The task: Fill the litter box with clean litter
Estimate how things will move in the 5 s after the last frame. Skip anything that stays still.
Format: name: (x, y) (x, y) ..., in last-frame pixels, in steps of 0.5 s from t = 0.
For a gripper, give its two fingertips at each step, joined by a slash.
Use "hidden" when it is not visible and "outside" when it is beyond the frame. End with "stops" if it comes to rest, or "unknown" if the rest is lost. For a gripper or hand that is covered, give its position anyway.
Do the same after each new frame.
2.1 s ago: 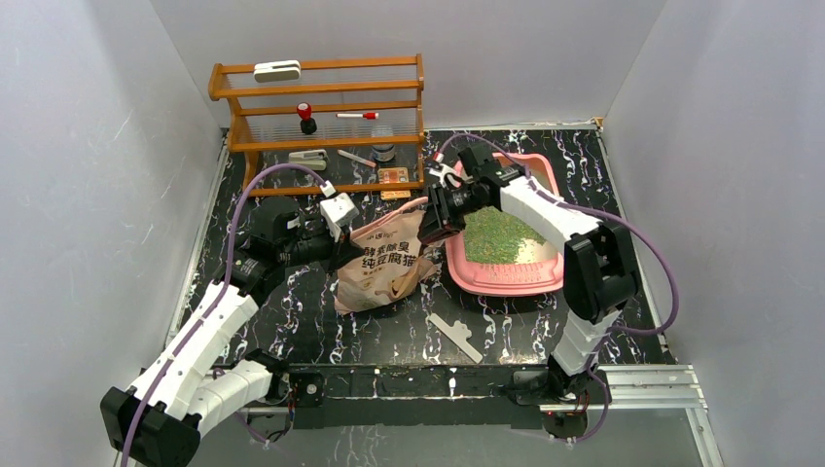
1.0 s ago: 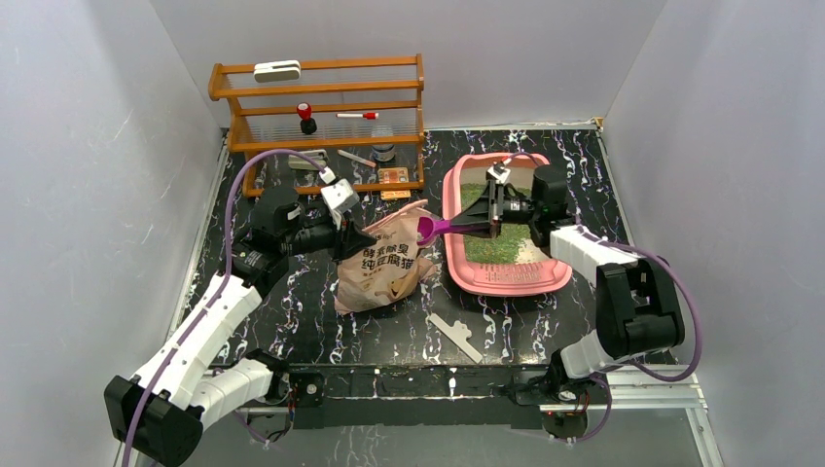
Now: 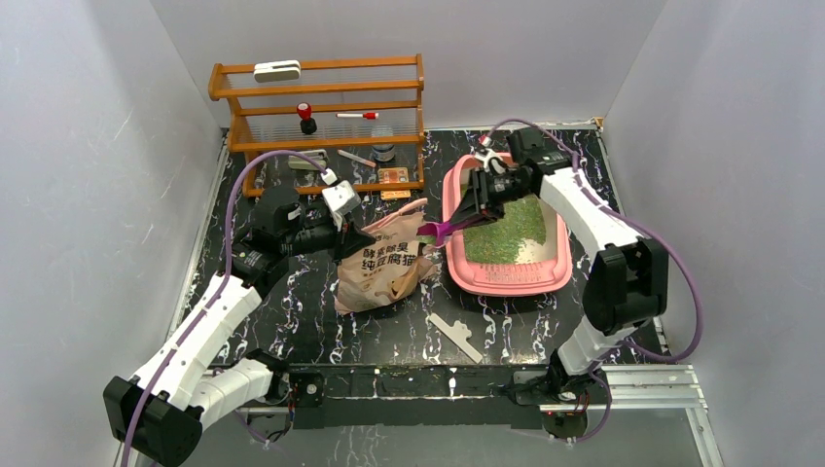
purple scoop: (445, 230) (444, 228) (443, 227) (446, 225) (453, 223) (460, 227) (469, 225) (480, 219) (490, 213) (505, 204) (526, 191)
robot's right gripper: (450, 224)/(454, 226) (413, 241)/(419, 241) (441, 222)/(443, 226) (468, 216)/(468, 220) (468, 218)/(468, 223) (470, 225)/(470, 230) (481, 227)/(481, 232) (491, 225)/(490, 230) (499, 219)/(498, 224) (520, 211)/(519, 217) (542, 196)/(541, 202)

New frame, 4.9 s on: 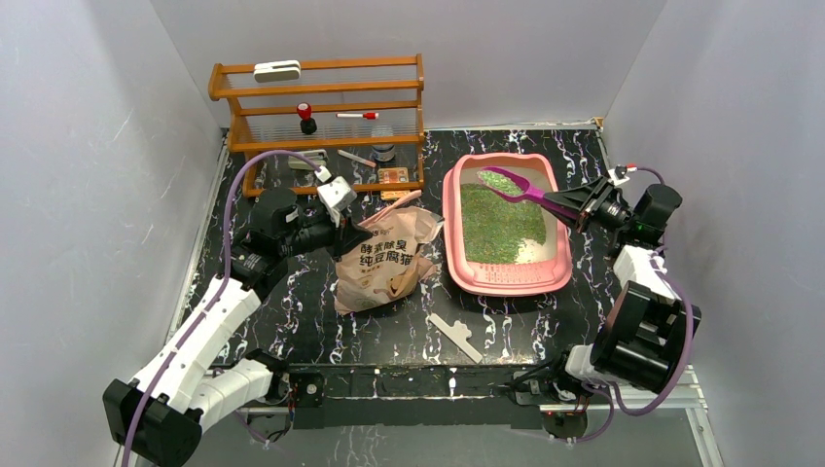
purple scoop: (523, 191) (532, 191) (530, 186) (531, 186) (530, 204) (526, 229) (526, 251) (543, 256) (556, 237) (535, 215) (512, 198)
robot's right gripper: (545, 195)/(543, 200) (551, 191)/(550, 197) (544, 187)/(545, 193) (540, 186)/(543, 192) (553, 192)/(557, 198) (541, 233)/(545, 239) (534, 261)/(538, 267) (560, 256)/(567, 262) (567, 233)/(575, 237) (532, 208)/(537, 212) (519, 195)/(525, 198)

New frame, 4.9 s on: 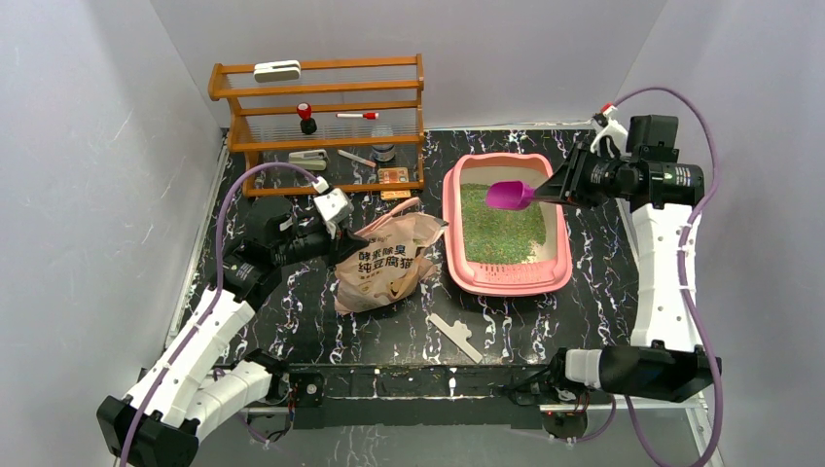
purple scoop: (523, 196) (480, 204) (449, 224) (421, 235) stops
robot's right gripper: (536, 194)/(543, 197) (497, 200)/(502, 202) (457, 219)/(463, 220) (407, 237)/(413, 237) (420, 221)/(427, 219) (406, 232)/(412, 231) (409, 228)/(412, 230) (422, 213)/(427, 214) (406, 239)/(411, 239) (404, 240)/(408, 243) (423, 227)/(424, 231)

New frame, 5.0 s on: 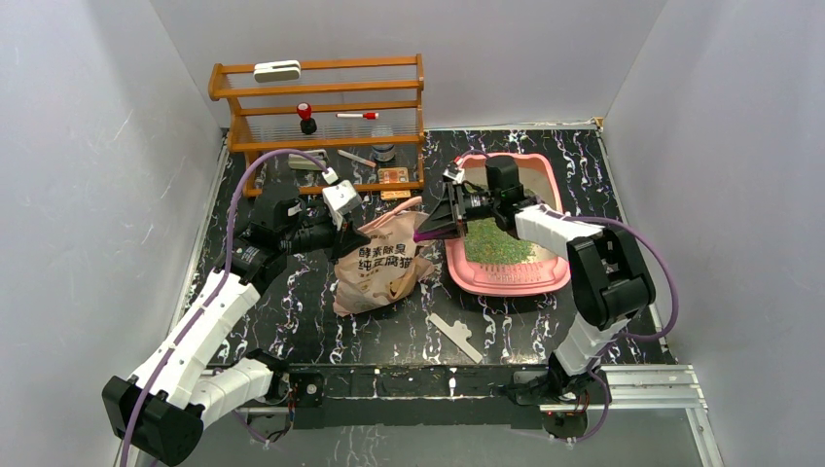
purple scoop: (420, 237) (445, 229) (447, 230) (446, 233) (447, 233) (453, 231) (459, 230) (466, 230) (469, 229) (479, 226) (495, 219)
robot's right gripper: (418, 230)/(419, 234) (445, 219)/(445, 224) (458, 223)/(458, 228) (461, 222)/(462, 227) (450, 230)/(451, 235) (461, 225)/(461, 230) (476, 225)/(476, 229) (483, 223)/(482, 227) (488, 225)/(488, 229) (494, 223)/(494, 227) (512, 220)/(511, 225)

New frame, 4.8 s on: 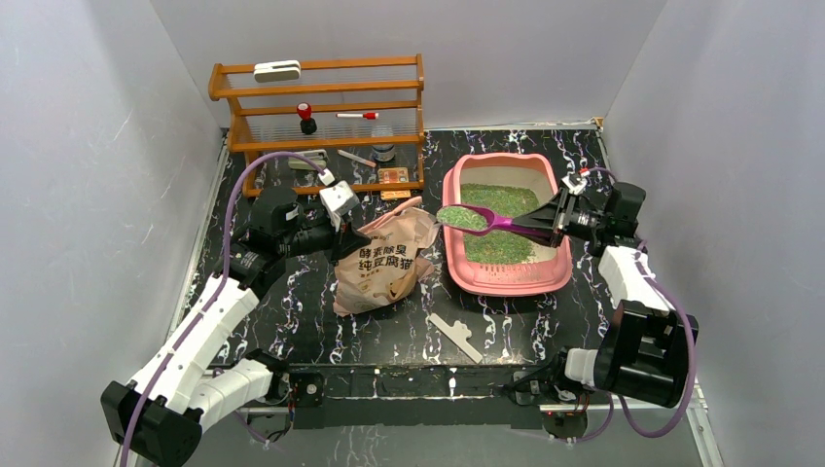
purple scoop: (487, 222) (508, 214) (525, 201) (535, 194) (537, 197) (524, 199) (531, 191) (544, 198) (531, 223) (520, 242) (525, 241)
robot's right gripper: (512, 220)/(512, 225) (531, 213)/(530, 219) (548, 203)/(545, 208) (552, 201)/(551, 207) (553, 205)/(553, 211) (534, 198)/(535, 204) (545, 193)/(547, 199) (556, 207)/(559, 213) (540, 234)/(542, 240) (530, 250)/(533, 255) (544, 257)/(548, 263)

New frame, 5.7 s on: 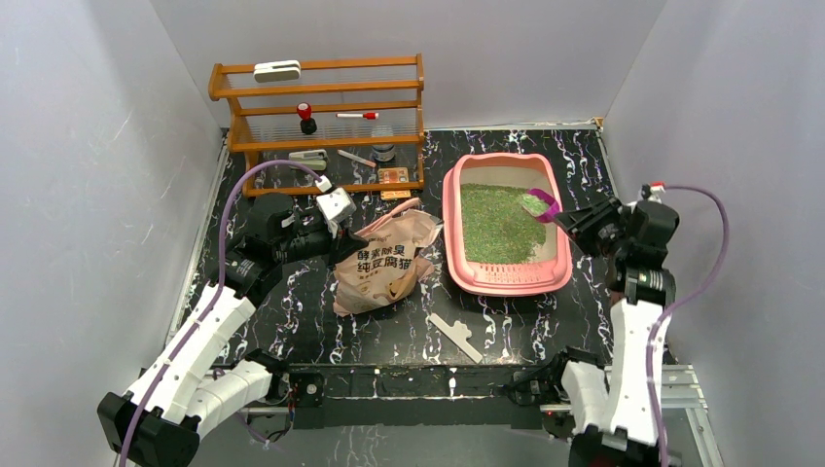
purple scoop: (548, 210) (546, 200) (560, 186) (543, 189) (526, 191) (508, 208) (490, 259) (481, 298) (484, 302) stops
robot's right gripper: (558, 216)/(562, 222) (544, 197)/(549, 201) (570, 198)/(578, 201) (546, 194)/(553, 197) (529, 195)/(538, 195) (521, 211)/(529, 212) (500, 269)/(505, 271) (496, 303)/(501, 306) (500, 305)/(505, 309) stops

